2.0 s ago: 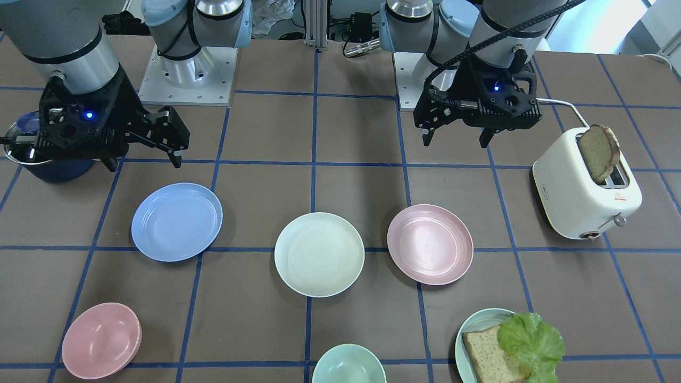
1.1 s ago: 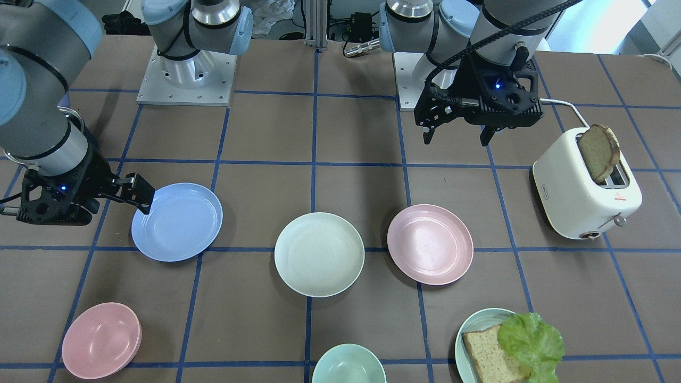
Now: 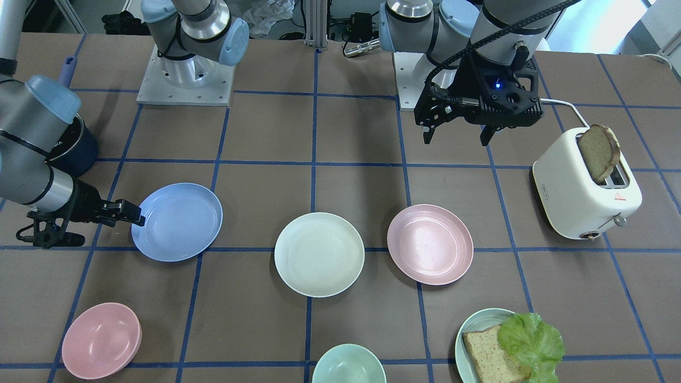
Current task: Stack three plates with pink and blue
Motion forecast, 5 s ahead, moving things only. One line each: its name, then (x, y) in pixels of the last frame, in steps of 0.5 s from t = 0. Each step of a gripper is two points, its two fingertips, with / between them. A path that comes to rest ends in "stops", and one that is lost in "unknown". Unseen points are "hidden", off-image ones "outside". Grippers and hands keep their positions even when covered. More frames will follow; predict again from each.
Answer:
blue plate: (177, 221) (177, 221) (177, 221) (177, 221) (177, 221) (175, 224) (168, 233) (164, 235) (158, 237) (149, 240) (143, 243)
pink plate: (430, 244) (430, 244) (430, 244) (430, 244) (430, 244) (431, 241) (436, 231) (439, 243) (419, 249) (370, 246) (328, 245)
robot's left gripper: (480, 142)/(428, 141) (480, 143)/(428, 141) (477, 144)/(425, 142) (439, 162)/(394, 157) (413, 192)/(376, 186) (410, 213)/(380, 203) (402, 216)/(389, 211) (404, 226)/(402, 225) (382, 231)/(380, 231) (319, 234)/(317, 234) (284, 239)/(282, 238)
robot's right gripper: (145, 223)/(118, 224) (147, 224)/(121, 225) (148, 224)/(123, 225) (148, 225)/(126, 225) (142, 226)/(135, 226) (136, 227)/(134, 227) (131, 229)/(130, 229) (125, 230)/(123, 230) (118, 231)/(117, 231) (107, 235)/(106, 235) (100, 237)/(98, 237)

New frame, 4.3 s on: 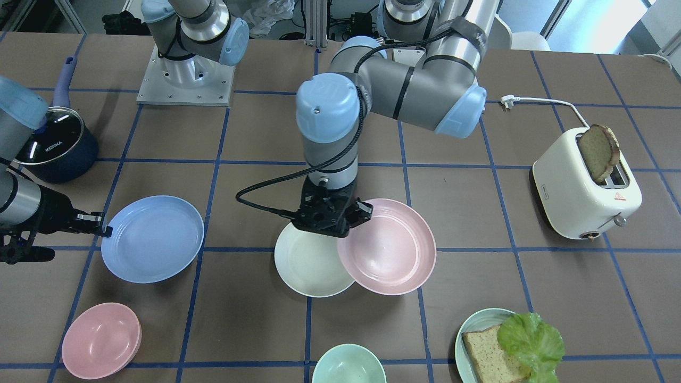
blue plate: (152, 238) (144, 242) (145, 244) (158, 245) (208, 248) (262, 251) (302, 251) (309, 252) (315, 252) stops
pink plate: (386, 247) (337, 245) (321, 245) (318, 252) (318, 252) (318, 252) (318, 252) (318, 252) (318, 252) hidden hidden
robot's left gripper: (344, 232)/(342, 232) (288, 237)/(286, 237) (280, 238)/(278, 238) (293, 235)/(271, 233) (374, 221)/(325, 219) (444, 186)/(391, 187) (459, 159)/(404, 158) (460, 149)/(408, 149) (469, 146)/(417, 147) stops
robot's right gripper: (112, 233)/(110, 233) (100, 236)/(99, 236) (102, 237)/(101, 237) (115, 236)/(113, 236) (158, 236)/(157, 236) (221, 236)/(220, 235) (262, 232)/(260, 232) (267, 236)/(260, 234) (246, 256)/(206, 246) (152, 237)/(95, 234) (160, 180)/(96, 182)

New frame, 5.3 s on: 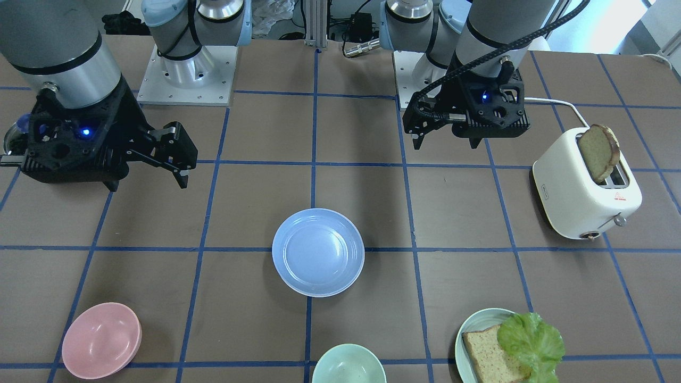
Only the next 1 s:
robot's right gripper: (183, 184)/(121, 187) (191, 175)/(131, 177) (182, 183)/(122, 185)

